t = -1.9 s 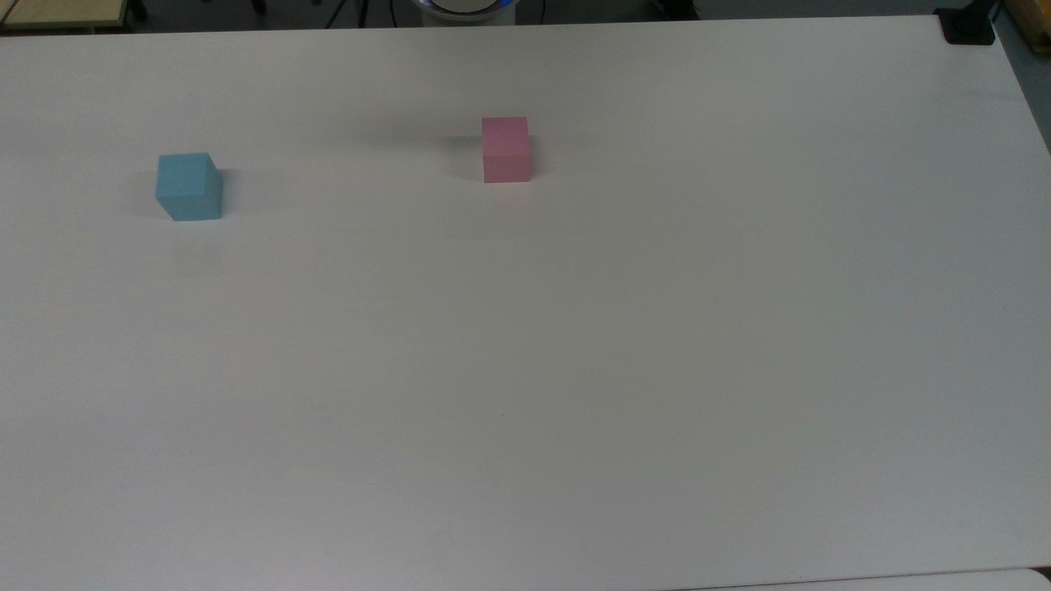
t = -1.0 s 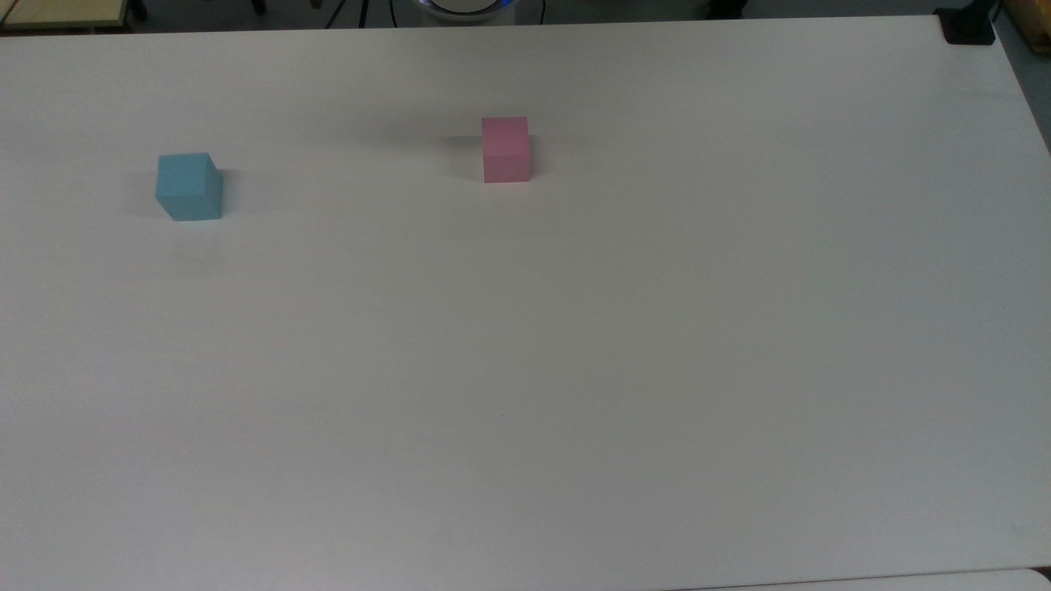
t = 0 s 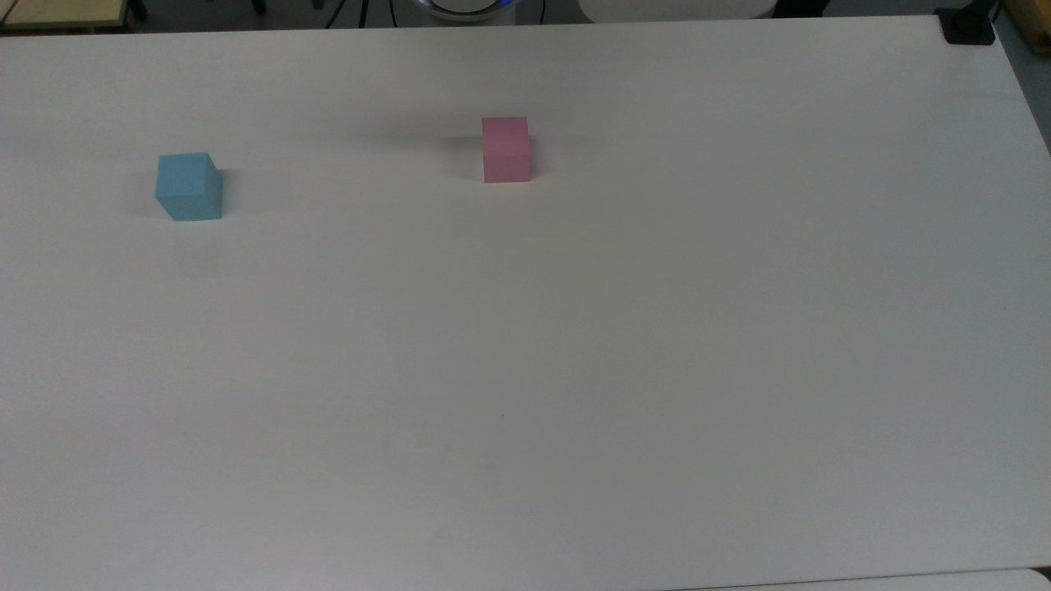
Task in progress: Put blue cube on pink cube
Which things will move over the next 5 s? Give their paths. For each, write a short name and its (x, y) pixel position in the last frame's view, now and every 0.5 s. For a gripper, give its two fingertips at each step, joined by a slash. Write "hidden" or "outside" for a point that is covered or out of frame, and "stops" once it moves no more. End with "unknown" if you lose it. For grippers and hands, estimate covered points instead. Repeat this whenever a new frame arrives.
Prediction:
gripper: outside outside/(318, 1) outside/(320, 4) (225, 0)/(322, 7) (225, 0)/(322, 7) (218, 4)/(315, 7) (140, 12)/(232, 9) (125, 89)/(210, 91) (124, 123)/(199, 126) (137, 155)/(208, 159) (147, 163)/(217, 166)

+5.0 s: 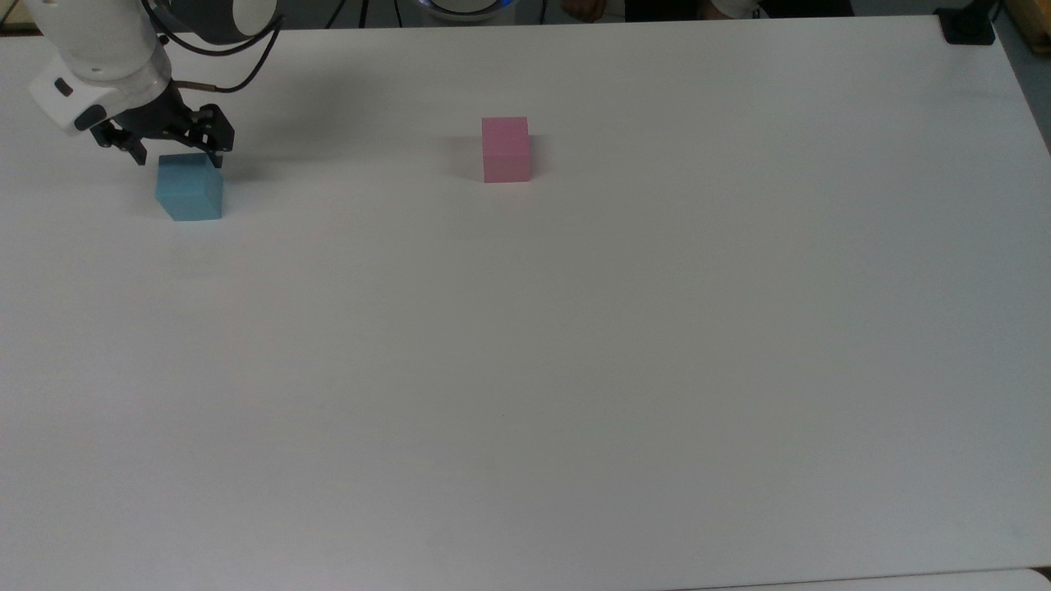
blue cube: (189, 187) (187, 187) (195, 179) (255, 120) (385, 69) (486, 67) (501, 94) (503, 109) stops
gripper: (147, 164)/(217, 167) (160, 177)/(209, 179) (172, 168)/(209, 169) (217, 101)/(257, 98) (362, 47)/(404, 43) (467, 50)/(508, 48) (484, 81)/(522, 79) (475, 101)/(511, 100) (486, 104)/(523, 102) (464, 101)/(535, 98) (390, 59)/(471, 66)

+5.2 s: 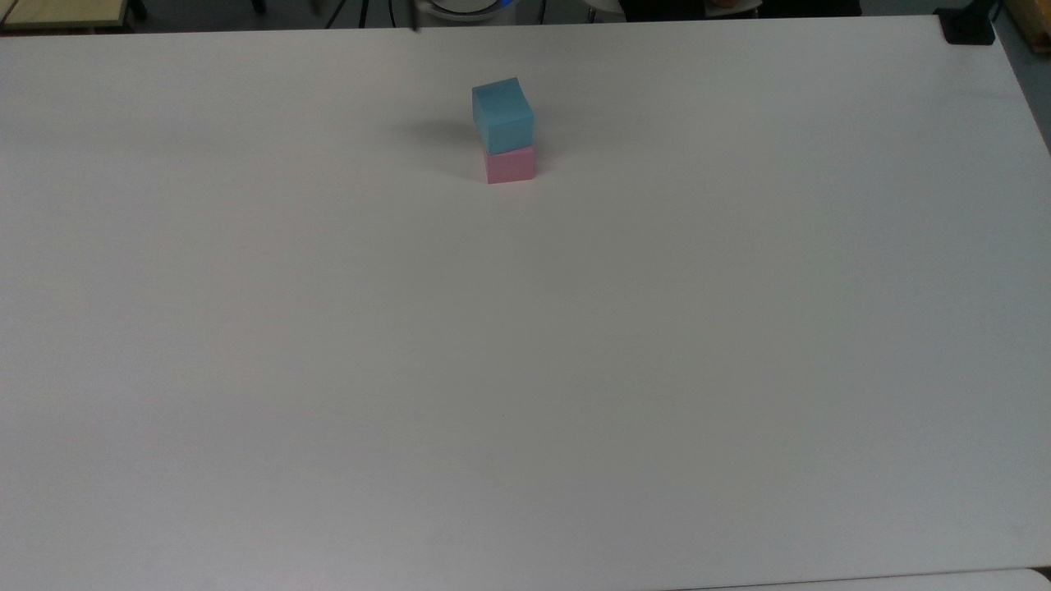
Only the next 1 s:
gripper: (324, 11)/(412, 24) outside outside

